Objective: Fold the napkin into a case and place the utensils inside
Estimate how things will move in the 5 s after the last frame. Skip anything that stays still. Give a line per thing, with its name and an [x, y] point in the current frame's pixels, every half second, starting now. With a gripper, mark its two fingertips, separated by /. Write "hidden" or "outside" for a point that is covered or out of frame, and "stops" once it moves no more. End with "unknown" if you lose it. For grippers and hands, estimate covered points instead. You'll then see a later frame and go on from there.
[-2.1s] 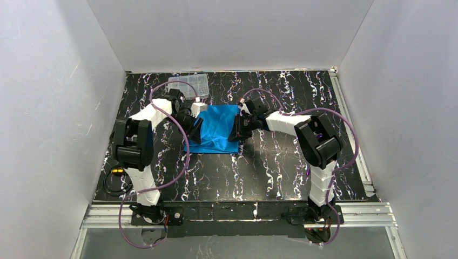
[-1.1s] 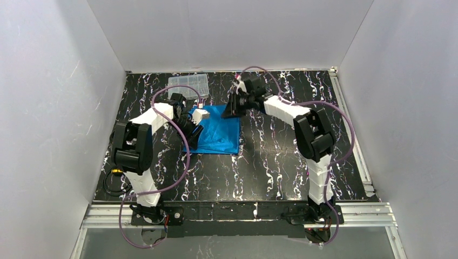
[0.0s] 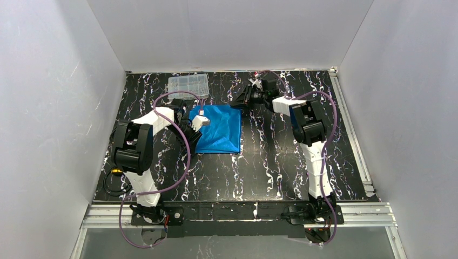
left gripper: [189, 150]/[193, 152] [189, 150]/[193, 152] [189, 150]/[193, 152] [189, 150]/[193, 152] [189, 150]/[193, 152] [189, 149]/[194, 151] [190, 140]/[196, 142] [192, 131]/[198, 133] [192, 120]/[198, 120] [194, 111]/[199, 111] [196, 113]/[201, 113]
right gripper: [230, 104]/[233, 107] [234, 109]/[236, 111] [237, 116]/[239, 119] [237, 127]/[239, 129] [231, 147]/[234, 149] [236, 147]/[239, 150] [230, 135]/[233, 137] [224, 122]/[227, 124] [217, 125]/[219, 127] [217, 133]/[220, 135] [217, 135]/[220, 138]

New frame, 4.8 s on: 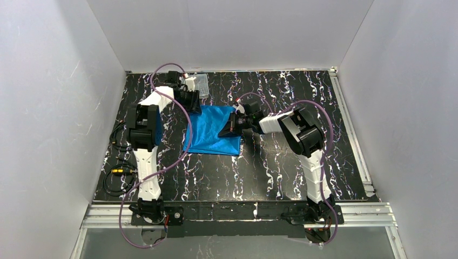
left gripper: [196, 114]/[202, 114] [195, 111]/[199, 111] [195, 111]/[199, 111] [196, 111]/[200, 111] [197, 112]/[201, 111] [199, 112]/[202, 111] [199, 109]/[202, 109] [208, 114]/[211, 113] [213, 126]/[216, 126] [216, 135]/[223, 135] [206, 135]/[213, 136]
right gripper: [218, 135]/[220, 137] [217, 136]/[220, 138] [217, 136]/[220, 138] [217, 136]/[220, 138] [217, 136]/[220, 138] [217, 136]/[220, 138] [216, 136]/[219, 138] [217, 126]/[220, 129] [229, 124]/[232, 128] [236, 130]/[242, 135] [234, 132]/[240, 137]

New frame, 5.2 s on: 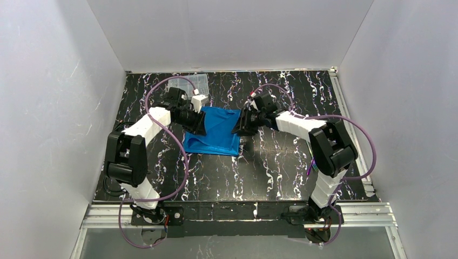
left gripper: [198, 134]/[205, 135] [191, 144]/[197, 145] [190, 147]/[196, 148] [190, 148]/[195, 150] [191, 149]/[196, 151] [195, 145]/[199, 146] [206, 134]/[210, 134] [208, 133]/[212, 134] [206, 135]/[210, 136] stops
right gripper: [232, 132]/[238, 136] [229, 144]/[235, 147] [228, 145]/[234, 148] [227, 145]/[232, 148] [227, 145]/[232, 148] [228, 145]/[233, 150] [228, 144]/[233, 148] [228, 142]/[233, 147] stops

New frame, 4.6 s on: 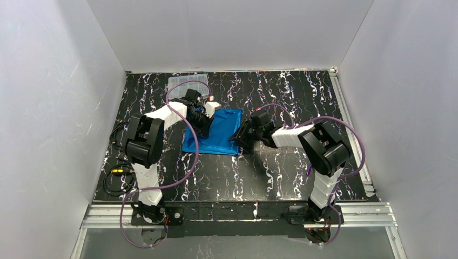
left gripper: [204, 137]/[208, 138] [204, 137]/[208, 138] [204, 137]/[208, 138] [204, 137]/[208, 138] [204, 137]/[208, 138] [204, 137]/[208, 138] [203, 138]/[206, 139] [200, 138]/[204, 139] [197, 141]/[200, 142] [194, 144]/[197, 145] [191, 146]/[195, 148]

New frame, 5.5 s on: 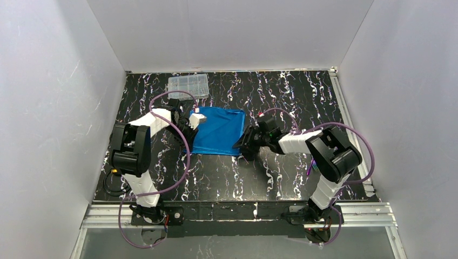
right gripper: [233, 147]/[239, 151] [236, 115]/[240, 119] [234, 114]/[237, 116] [231, 102]/[235, 105] [229, 108]/[233, 111] [209, 112]/[214, 114] [208, 118]/[214, 120] [210, 125]/[216, 126] [215, 135]/[220, 136] [215, 135]/[221, 137] [222, 124]/[228, 126]

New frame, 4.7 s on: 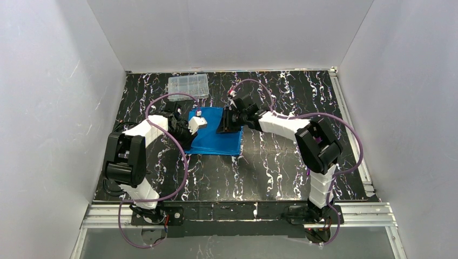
left gripper: [186, 149]/[190, 150] [185, 149]/[189, 150] [180, 149]/[185, 150] [177, 142]/[185, 144] [179, 147]/[185, 150] [181, 150]/[185, 153] [181, 149]/[185, 152] [181, 150]/[185, 153] [181, 148]/[185, 151] [179, 147]/[183, 149] [177, 146]/[181, 148]
right gripper: [217, 132]/[223, 133] [225, 120]/[230, 122] [223, 121]/[229, 123] [224, 119]/[230, 122] [226, 118]/[231, 121] [226, 117]/[232, 120] stops

